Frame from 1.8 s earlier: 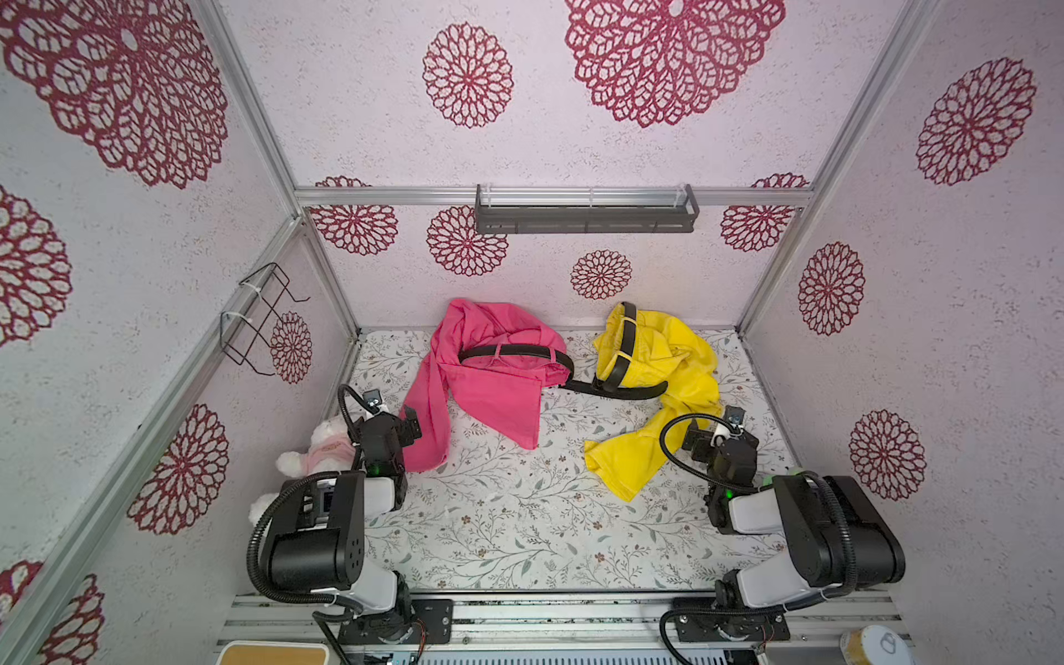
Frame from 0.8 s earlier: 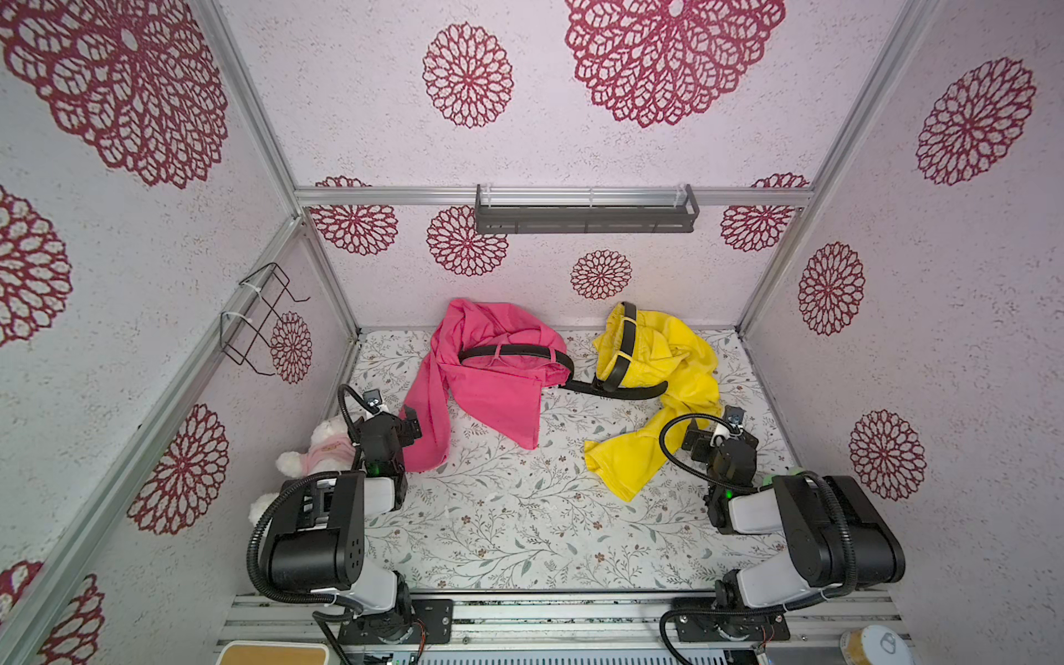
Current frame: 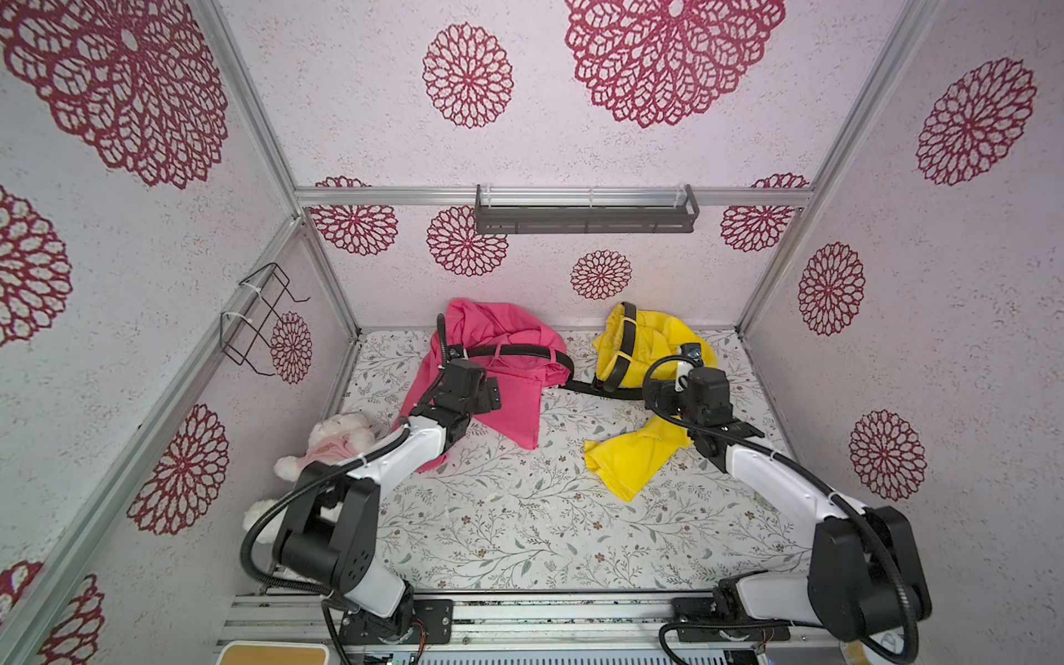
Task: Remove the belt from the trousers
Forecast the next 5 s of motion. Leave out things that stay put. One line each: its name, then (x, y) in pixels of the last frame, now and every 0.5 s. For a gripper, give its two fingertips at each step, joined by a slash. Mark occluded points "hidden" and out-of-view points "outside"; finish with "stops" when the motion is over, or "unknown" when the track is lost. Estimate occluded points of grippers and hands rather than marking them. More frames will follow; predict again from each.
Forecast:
pink trousers: (482, 374) (482, 374) (479, 383) (488, 396) (494, 409) (490, 420) (489, 438) (495, 448) (489, 447) (485, 446) (483, 439)
black belt with silver buckle: (562, 371) (562, 371) (550, 368) (547, 380) (546, 394) (548, 408) (546, 418) (551, 452) (554, 463) (555, 464) (572, 455)
robot's left gripper: (452, 392)/(490, 385) (480, 415)/(507, 409) (467, 434)/(493, 426) (428, 460)/(465, 444) (434, 405)/(480, 396) (460, 432)/(502, 428) (473, 399)/(476, 399) (498, 422)/(501, 423) (510, 417)/(514, 417) (511, 412)/(514, 412) (470, 396)/(512, 391)
robot's right gripper: (647, 380)/(690, 380) (574, 362)/(609, 350) (550, 378)/(579, 358) (560, 364)/(562, 362) (565, 366)/(567, 365) (563, 375)/(566, 374) (588, 403)/(590, 402) (595, 469)/(615, 464) (558, 500)/(581, 467) (551, 503)/(568, 478) (554, 481)/(558, 474)

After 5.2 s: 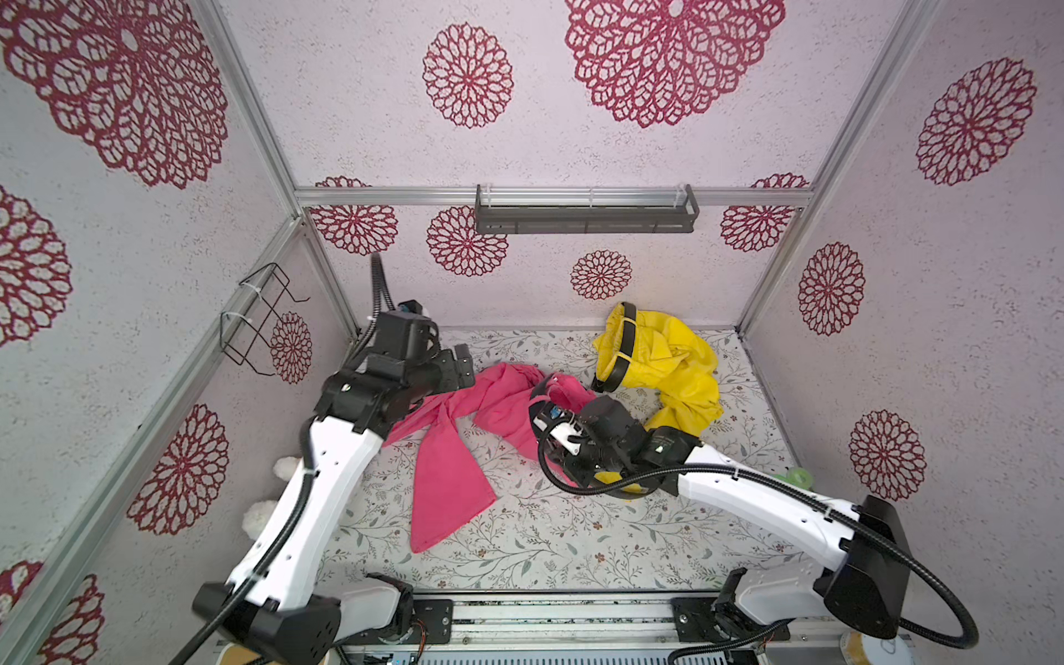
pink trousers: (482, 436) (489, 446) (505, 468) (507, 472) (505, 470) (495, 470) stops
black belt with silver buckle: (582, 451) (575, 447) (619, 490) (629, 497) (625, 490) (595, 484) (576, 474) (577, 466) (612, 452) stops
robot's left gripper: (429, 372)/(475, 363) (420, 427)/(467, 421) (461, 433)/(502, 433) (534, 449)/(569, 457) (527, 453)/(529, 453) (515, 445)/(516, 445) (512, 439)/(513, 439) (493, 444)/(494, 444) (472, 424)/(516, 426) (523, 433)/(560, 440) (508, 434)/(547, 441)
robot's right gripper: (550, 458)/(555, 450) (540, 419)/(545, 410) (605, 505)/(611, 503) (606, 494)/(630, 489) (589, 465)/(614, 457) (568, 498)/(595, 472) (560, 493)/(583, 467) (567, 476)/(580, 462) (586, 456)/(597, 441) stops

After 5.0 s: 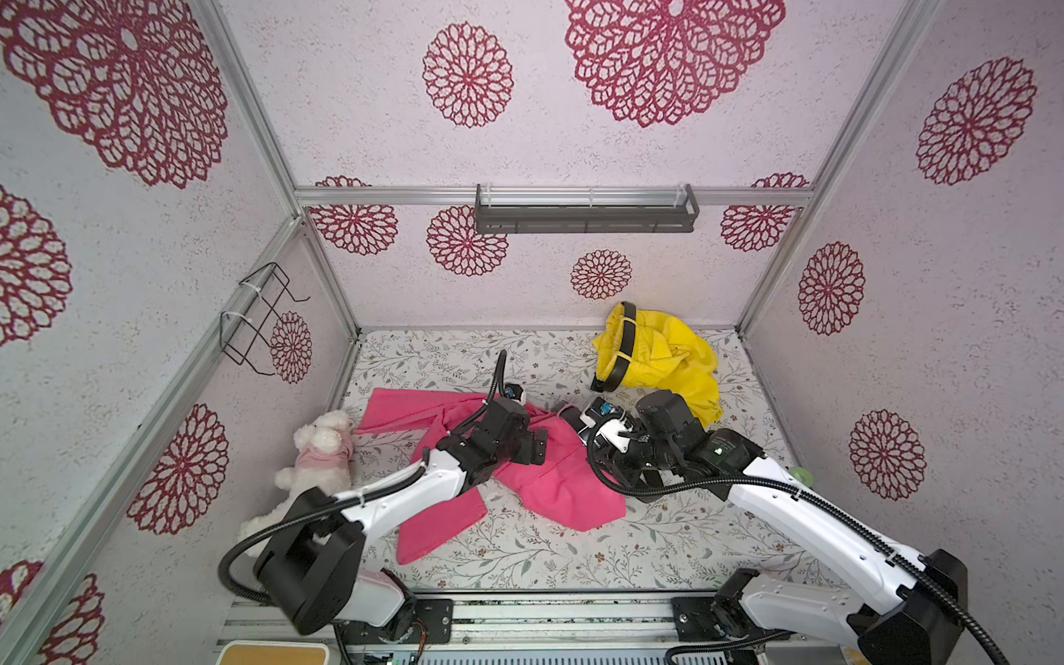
black belt with silver buckle: (612, 452) (612, 452) (613, 452) (617, 449) (617, 452) (607, 449) (604, 446) (596, 442) (585, 437) (578, 432) (583, 419)
robot's left gripper: (508, 434)/(547, 441) (526, 414)/(561, 438) (553, 400)/(579, 424) (577, 408)/(577, 409) (537, 419)/(539, 420) (521, 432)/(523, 432) (524, 432)/(525, 433) (522, 434)/(523, 434) (518, 428)/(519, 428) (497, 427)/(503, 427) (490, 401)/(534, 421)
robot's right gripper: (589, 460)/(598, 445) (589, 454)/(597, 439) (588, 456)/(595, 441) (591, 451)/(597, 439) (574, 441)/(581, 431) (564, 454)/(588, 419) (553, 445)/(569, 411) (551, 435)/(558, 418) (579, 436)/(588, 420) (582, 438)/(591, 422) (581, 424)/(591, 409)

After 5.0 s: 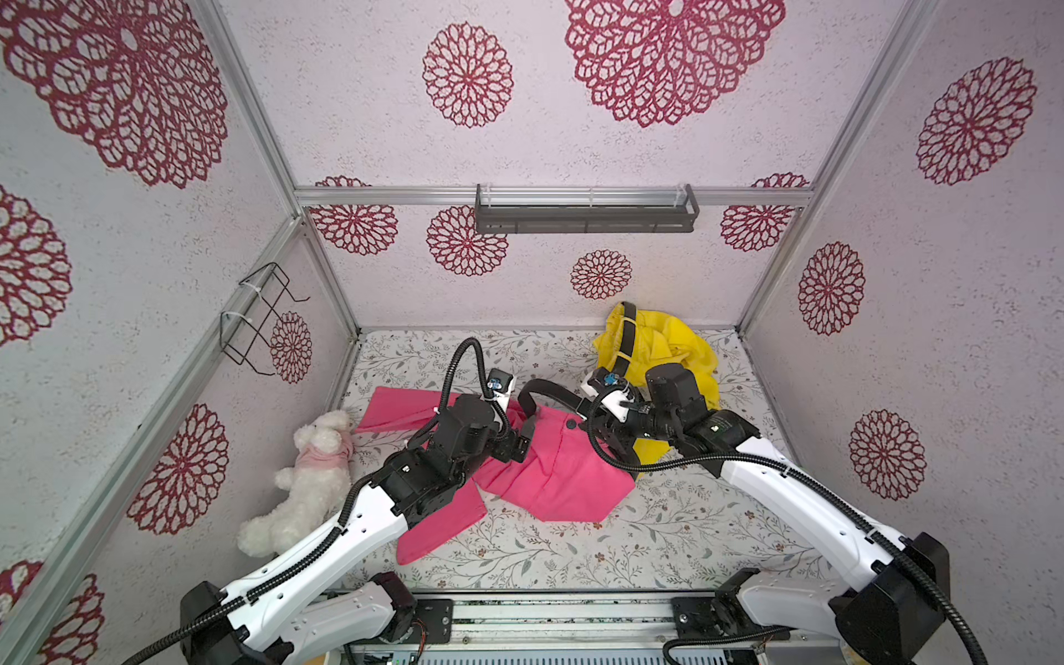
black belt with silver buckle: (583, 419) (585, 417) (585, 416) (574, 409) (562, 409) (564, 401) (569, 396) stops
robot's left gripper: (490, 401)/(534, 421) (523, 375)/(560, 410) (550, 392)/(550, 393) (481, 374)/(482, 375) (452, 407)/(453, 407) (446, 385)/(493, 401) (518, 367)/(544, 408) (549, 359)/(559, 377) (552, 363)/(552, 364) (514, 358)/(516, 360) (545, 360)/(562, 398)

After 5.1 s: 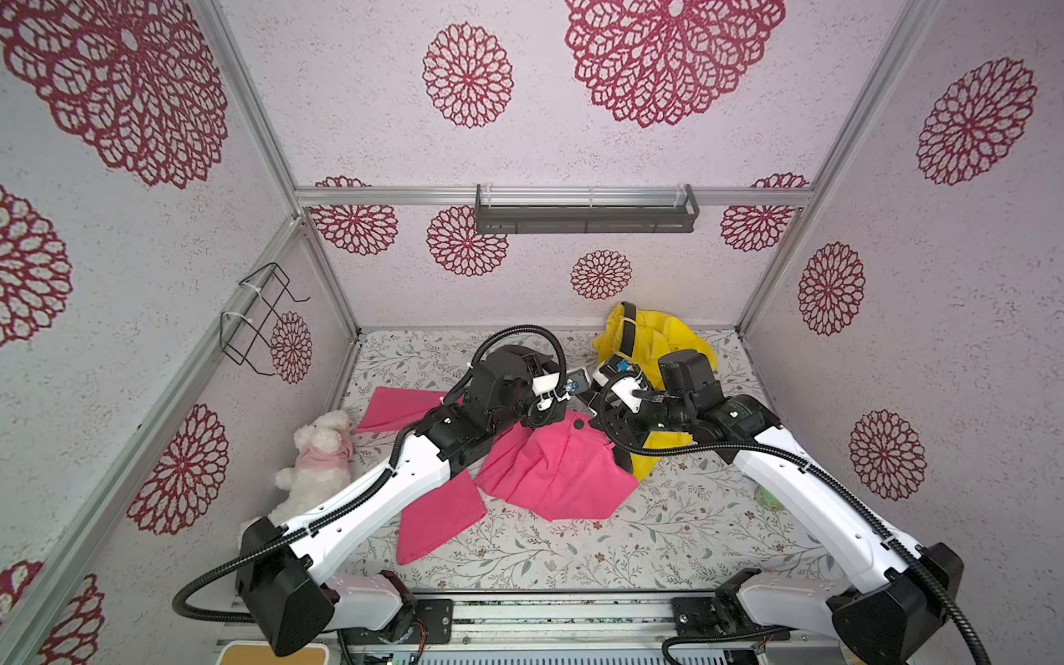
black belt with silver buckle: (570, 394) (563, 398) (553, 403) (544, 394) (542, 388) (542, 394) (536, 402) (536, 417) (525, 432) (522, 429) (543, 429)
robot's left gripper: (552, 359)/(567, 397) (550, 370)/(551, 372) (442, 330)/(471, 341) (528, 384)/(569, 405) (579, 453)/(607, 469) (570, 397)/(606, 420) (586, 391)/(600, 398) (561, 456)/(562, 457) (536, 471)/(537, 471) (526, 470)/(527, 471) (492, 421)/(494, 422)
robot's right gripper: (591, 422)/(601, 407) (595, 417)/(605, 402) (602, 419)/(612, 406) (599, 374)/(613, 362) (609, 331)/(625, 320) (588, 346)/(604, 337) (572, 359)/(587, 348) (620, 365)/(649, 353) (578, 448)/(604, 435) (558, 478)/(583, 461) (570, 417)/(599, 407)

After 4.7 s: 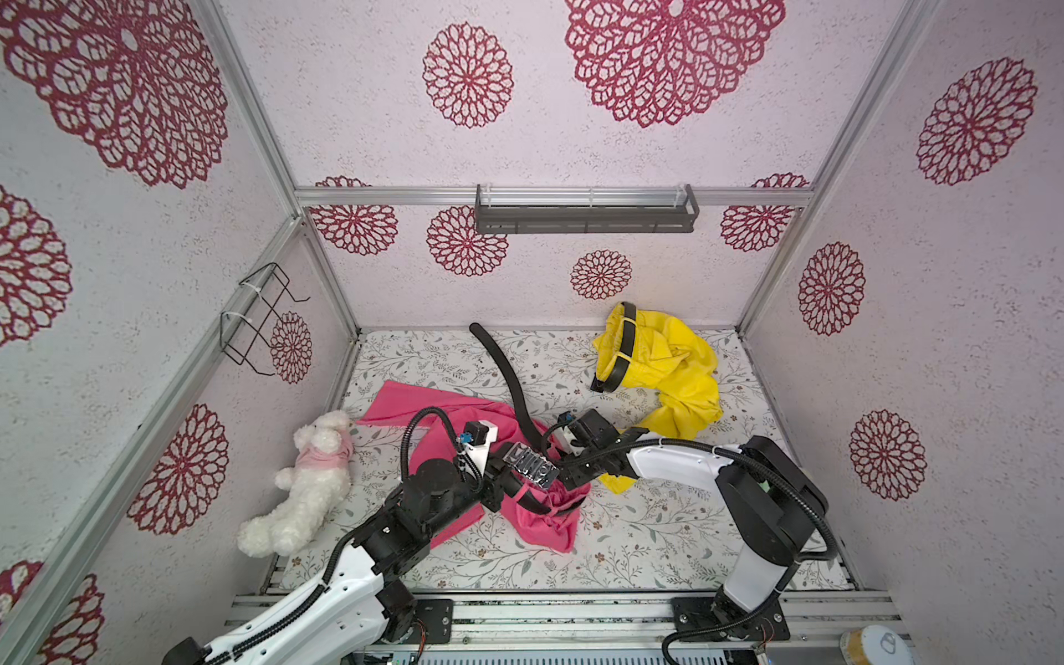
pink trousers: (479, 459) (504, 446) (519, 441) (522, 442) (522, 442) (522, 442) (522, 442) (517, 437) (520, 437) (529, 438) (533, 439)
black belt with silver buckle: (520, 427) (558, 431) (576, 442) (569, 459) (564, 467) (564, 467) (562, 469) (557, 447) (524, 431) (489, 428) (470, 426)
robot's left gripper: (516, 455)/(517, 456) (485, 411)/(487, 413) (464, 410)/(466, 411) (460, 421)/(462, 421) (455, 444)/(496, 447) (567, 456)/(597, 484) (597, 492)/(600, 495) (557, 472)/(559, 473) (470, 434)/(472, 435) (373, 414)/(374, 414) (375, 387)/(377, 387)
robot's right gripper: (560, 474)/(586, 460) (602, 398)/(634, 390) (699, 418)/(734, 419) (686, 435)/(702, 434) (676, 436)/(692, 435) (674, 435)/(693, 433) (670, 432)/(693, 430) (670, 428)/(699, 425) (693, 430)/(724, 431) (716, 440)/(750, 443) (701, 432)/(734, 436)

